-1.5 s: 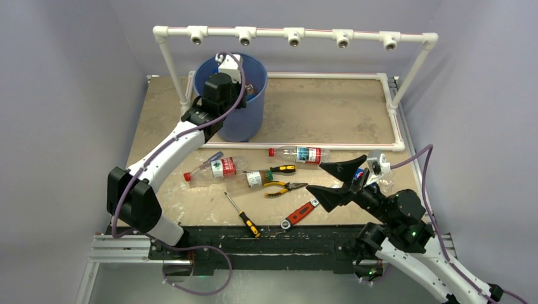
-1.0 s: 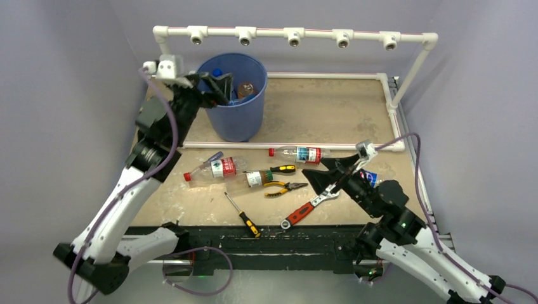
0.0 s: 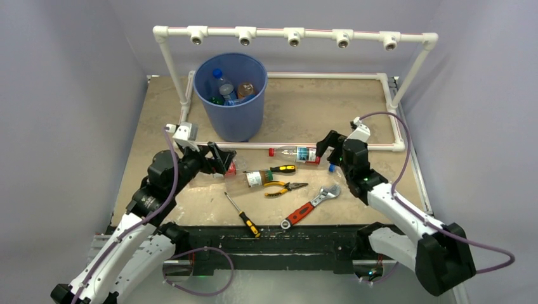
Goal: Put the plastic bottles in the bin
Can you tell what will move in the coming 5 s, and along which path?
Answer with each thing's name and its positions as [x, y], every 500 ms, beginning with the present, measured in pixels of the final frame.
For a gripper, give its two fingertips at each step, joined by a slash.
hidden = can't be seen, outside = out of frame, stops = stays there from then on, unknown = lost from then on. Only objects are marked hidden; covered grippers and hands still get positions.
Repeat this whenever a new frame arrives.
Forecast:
clear bottle with red cap and blue-red label: [301, 155] [301, 155] [301, 155] [301, 155] [301, 155] [300, 157] [299, 160] stops
robot's right gripper: [319, 142]/[340, 150] [319, 146]/[337, 154] [316, 155]/[332, 162] [309, 159]/[322, 164] [312, 143]/[328, 150] [304, 141]/[320, 146] [294, 153]/[314, 154] [291, 155]/[313, 152] [287, 162]/[308, 156] [286, 160]/[303, 154] [285, 154]/[300, 148]

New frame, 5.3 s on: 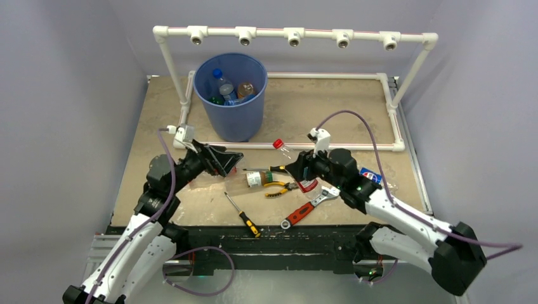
clear bottle with red cap and blue-red label: [298, 170] [293, 173] [291, 174] [292, 175] [291, 173] [279, 155] [250, 115] [219, 61] [242, 62] [250, 75] [245, 75]
robot's left gripper: [226, 147]/[242, 153] [255, 149]/[263, 160] [272, 144]/[285, 156] [284, 143]/[291, 150] [288, 147]/[294, 152] [284, 130]/[290, 136] [231, 83]/[242, 89] [206, 33]/[218, 35] [233, 40]/[243, 43] [240, 57]/[249, 60] [223, 42]/[233, 45]
robot's right gripper: [286, 165]/[299, 159] [285, 170]/[292, 162] [286, 172]/[291, 163] [287, 174]/[292, 165] [285, 179]/[293, 164] [289, 184]/[298, 164] [299, 181]/[310, 162] [297, 185]/[308, 170] [300, 187]/[311, 174] stops

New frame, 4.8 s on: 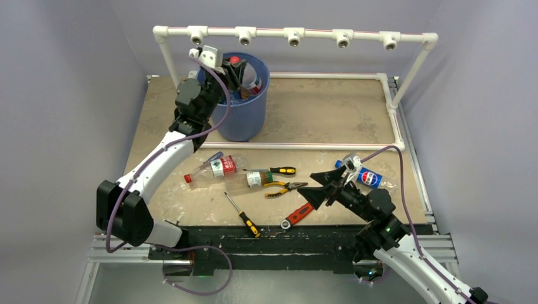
clear bottle with red cap and blue-red label: [248, 76] [240, 71] [236, 69] [239, 74] [240, 76] [239, 76] [241, 80] [240, 84] [234, 92] [231, 96] [231, 96]
robot's left gripper: [236, 56]/[245, 59] [201, 39]/[213, 41] [226, 52]/[236, 54] [231, 60]/[240, 63] [228, 62]/[238, 63] [227, 51]/[237, 53] [235, 64]/[243, 66] [235, 68]/[243, 70] [221, 74]/[243, 78] [197, 68]/[221, 68] [177, 121]/[201, 117]
robot's right gripper: [298, 188]/[310, 175] [298, 188]/[309, 175] [295, 188]/[307, 176] [295, 188]/[307, 176] [296, 188]/[307, 176] [296, 189]/[307, 177] [297, 190]/[308, 177] [297, 190]/[308, 178] [297, 190]/[308, 178] [297, 188]/[308, 177] [300, 167]/[318, 164]

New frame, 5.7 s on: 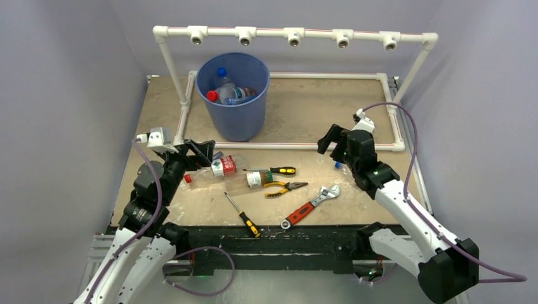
robot's left gripper: [190, 143]/[213, 140] [196, 145]/[218, 144] [200, 147]/[222, 146] [201, 147]/[222, 146] [203, 148]/[224, 147] [215, 155]/[235, 156] [230, 166]/[250, 172] [226, 173]/[247, 181] [239, 173]/[253, 192] [246, 172]/[255, 192] [253, 178]/[259, 194]
robot's right gripper: [320, 141]/[342, 148] [331, 144]/[353, 154] [291, 169]/[308, 173] [271, 172]/[284, 176] [264, 176]/[275, 179] [259, 174]/[267, 177] [261, 168]/[272, 171] [275, 178]/[283, 179] [288, 183]/[297, 182] [290, 186]/[300, 184] [296, 181]/[306, 179]

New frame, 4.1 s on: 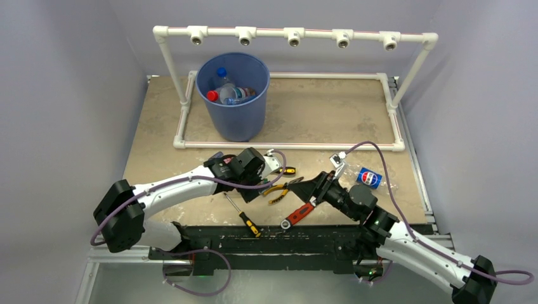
brownish bottle with green cap: [245, 183] [247, 183] [249, 181] [252, 172] [263, 160] [278, 157] [284, 155] [287, 156] [299, 159] stops
robot's left gripper: [241, 173]/[253, 193] [248, 174]/[255, 191] [254, 180]/[259, 193] [255, 174]/[260, 186] [267, 148]/[275, 159] [278, 137]/[286, 147] [280, 138]/[283, 145] [283, 138]/[287, 148] [284, 115]/[296, 141] [282, 129]/[293, 158] [289, 136]/[294, 164]
robot's right gripper: [289, 185]/[298, 183] [293, 185]/[303, 183] [296, 181]/[307, 178] [297, 181]/[308, 178] [299, 181]/[309, 174] [301, 181]/[309, 163] [282, 171]/[291, 153] [280, 172]/[284, 161] [291, 178]/[296, 166] stops

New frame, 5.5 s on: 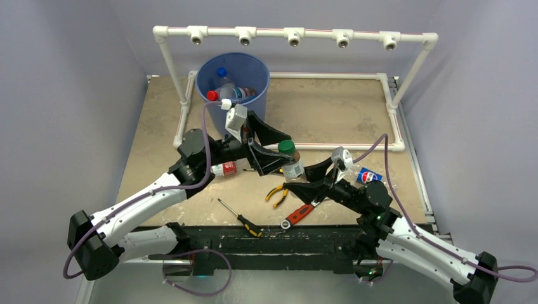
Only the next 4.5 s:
brownish bottle with green cap: [292, 165] [293, 165] [289, 156] [268, 104] [251, 74] [250, 77] [250, 84] [248, 89] stops
robot's left gripper: [291, 137]/[294, 157] [296, 144]/[297, 156] [296, 145]/[296, 155] [270, 101]/[277, 110] [246, 53]/[259, 58] [246, 55]/[257, 60] [248, 69]/[259, 73] [237, 65]/[262, 74] [176, 84]/[204, 76] [189, 159]/[211, 148]
robot's right gripper: [286, 182]/[290, 170] [286, 182]/[291, 170] [284, 186]/[292, 166] [311, 181]/[321, 158] [324, 175]/[336, 160] [324, 174]/[337, 160] [324, 174]/[337, 160] [323, 174]/[336, 160] [314, 174]/[328, 162] [286, 172]/[305, 166]

